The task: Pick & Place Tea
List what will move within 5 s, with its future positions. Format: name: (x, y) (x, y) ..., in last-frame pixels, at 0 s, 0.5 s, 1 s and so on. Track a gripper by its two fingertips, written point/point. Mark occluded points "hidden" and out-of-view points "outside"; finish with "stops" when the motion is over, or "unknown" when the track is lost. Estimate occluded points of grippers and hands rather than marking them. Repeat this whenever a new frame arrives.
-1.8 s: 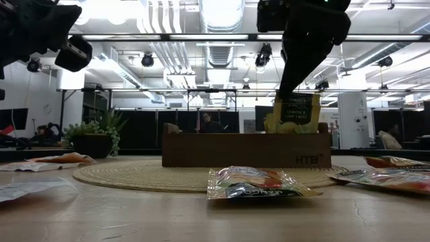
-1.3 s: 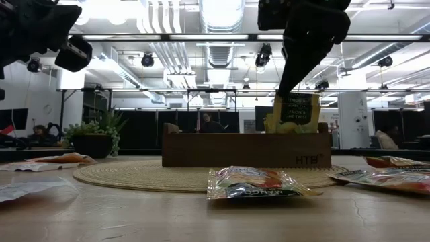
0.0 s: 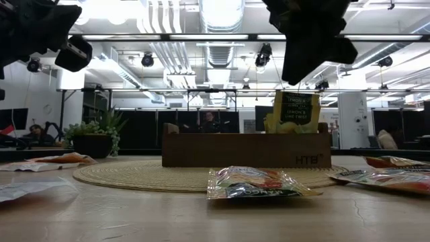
yellow lemon tea packet: (296, 118) (297, 119) (295, 132) stops
robot's right gripper: (286, 81)/(291, 84) (287, 90)/(291, 92) (290, 108)/(295, 110) (286, 106)/(291, 108) (283, 104)/(287, 105) (292, 85)/(296, 88) (303, 115)/(306, 116) (297, 117)/(300, 118) (286, 97)/(289, 98) (283, 95)/(287, 97) (281, 96)/(285, 97)

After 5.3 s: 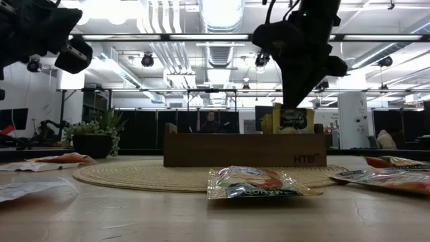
orange mango tea packet: (259, 183) (259, 183) (259, 183) (259, 183) (259, 183) (259, 183) (274, 182) (292, 181) stops
round woven placemat: (211, 173) (211, 173) (211, 173) (211, 173) (211, 173) (211, 173) (218, 173) (223, 173) stops
robot's right gripper: (288, 106)/(292, 107) (279, 110)/(284, 111) (288, 123)/(292, 124) (279, 114)/(283, 115) (277, 101)/(281, 104) (284, 101)/(287, 103) (295, 121)/(298, 122) (294, 120)/(297, 121) (288, 99)/(291, 101) (272, 83)/(275, 86) (272, 82)/(274, 85)

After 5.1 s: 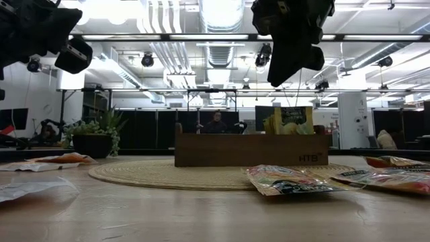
robot's right gripper: (272, 82)/(274, 85) (271, 82)/(273, 85) (269, 77)/(272, 81) (266, 63)/(268, 68) (263, 59)/(266, 65) (275, 52)/(278, 59) (280, 54)/(281, 60) (280, 55)/(280, 61) (299, 76)/(300, 83) (294, 42)/(296, 52) (299, 24)/(296, 38)

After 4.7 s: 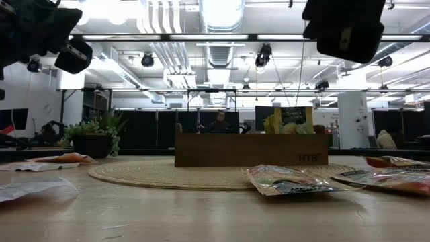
orange mango tea packet: (292, 181) (292, 181) (292, 181) (292, 181) (292, 181) (292, 181) (292, 181) (288, 181) (281, 171) (275, 148) (248, 96)
robot's right gripper: (307, 24)/(307, 37) (292, 22)/(287, 37) (317, 56)/(310, 66) (319, 61)/(312, 71) (292, 72)/(287, 78) (293, 78)/(287, 82) (285, 92)/(277, 99) (285, 173)/(274, 169) (284, 170)/(278, 170) (268, 134)/(268, 134) (243, 64)/(243, 63)

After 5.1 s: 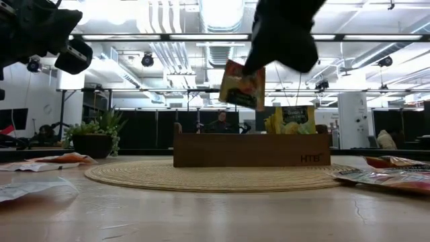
orange mango tea packet: (243, 85) (242, 85) (251, 99) (251, 101) hidden hidden hidden hidden hidden hidden hidden
robot's right gripper: (246, 70)/(247, 70) (246, 70)/(247, 70) (253, 86)/(253, 85) (252, 89)/(253, 86) (251, 92)/(253, 82) (252, 89)/(253, 82) (263, 115)/(263, 110) (257, 136)/(257, 131) (250, 128)/(250, 128) (251, 131)/(251, 130) (250, 132)/(251, 126)

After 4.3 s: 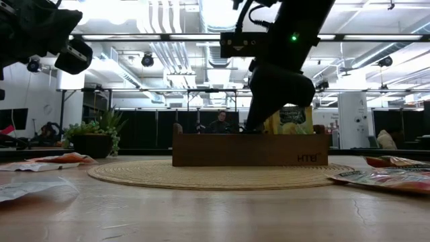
robot's right gripper: (250, 129)/(250, 129) (250, 133)/(250, 128) (247, 95)/(248, 93) (248, 46)/(251, 48) (241, 28)/(241, 39) (263, 75)/(261, 82) (253, 108)/(253, 111) (254, 130)/(254, 131) (259, 130)/(259, 131) (257, 131)/(257, 131) (255, 131)/(255, 131)

